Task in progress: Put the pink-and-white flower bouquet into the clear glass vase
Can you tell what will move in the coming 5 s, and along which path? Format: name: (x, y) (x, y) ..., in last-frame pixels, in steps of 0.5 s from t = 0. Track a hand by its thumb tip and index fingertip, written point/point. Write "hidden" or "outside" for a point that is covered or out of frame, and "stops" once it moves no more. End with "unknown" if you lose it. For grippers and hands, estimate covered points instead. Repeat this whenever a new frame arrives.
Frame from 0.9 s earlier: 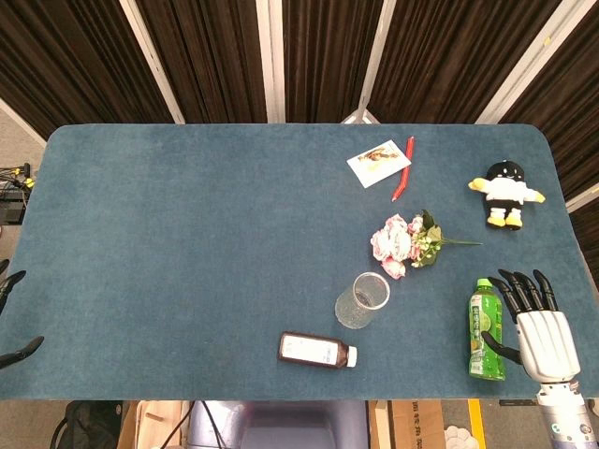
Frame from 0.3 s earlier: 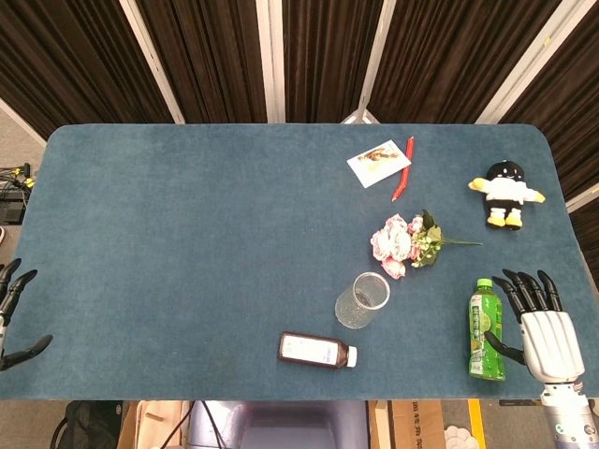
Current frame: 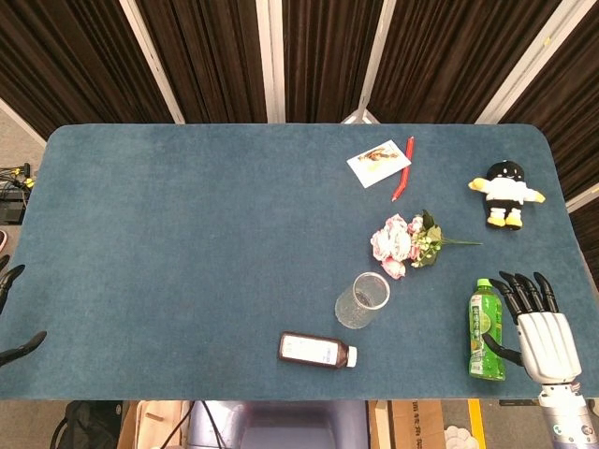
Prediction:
pink-and-white flower bouquet: (410, 243) (410, 243) (410, 243) (410, 243) (408, 244) (405, 245) (399, 239) (390, 216) (382, 201) (379, 204) (381, 197)
left robot hand: (46, 332)/(24, 266) (43, 334)/(20, 267) (44, 330)/(20, 265) (46, 331)/(24, 266) (47, 333)/(26, 268) (50, 334)/(30, 269) (53, 335)/(33, 270) (51, 334)/(30, 268) (55, 333)/(36, 268) (54, 330)/(36, 265) (52, 324)/(29, 261)
right robot hand: (483, 334)/(490, 280) (475, 326)/(477, 268) (442, 288)/(435, 232) (427, 276)/(416, 223) (411, 268)/(400, 219) (403, 265)/(393, 222) (396, 249)/(394, 223) (391, 233)/(394, 209) (385, 227)/(387, 200) (382, 236)/(385, 209) (383, 231)/(387, 203)

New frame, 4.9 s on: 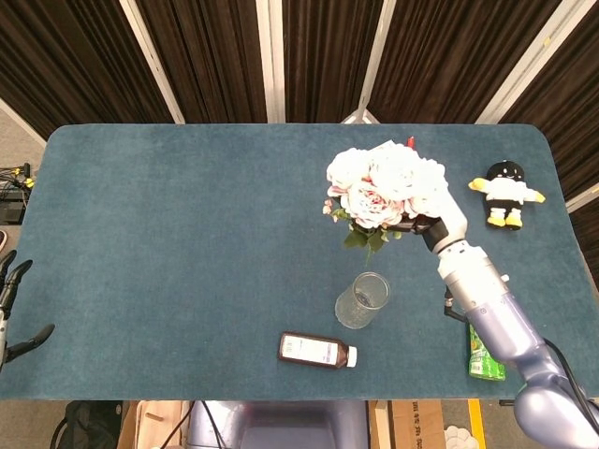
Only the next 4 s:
pink-and-white flower bouquet: (383, 192) (372, 220) (382, 222) (378, 247) (375, 265) (365, 282) stops
left robot hand: (53, 325)/(32, 261) (48, 324)/(19, 260) (48, 325)/(19, 261) (52, 326)/(24, 263) (52, 329)/(27, 266) stops
right robot hand: (385, 226)/(388, 198) (375, 252)/(379, 223) (383, 250)/(387, 223) (382, 272)/(383, 245) (382, 290)/(381, 259) (371, 312)/(363, 243) (409, 317)/(406, 242) (460, 306)/(463, 228) (484, 341)/(494, 269)

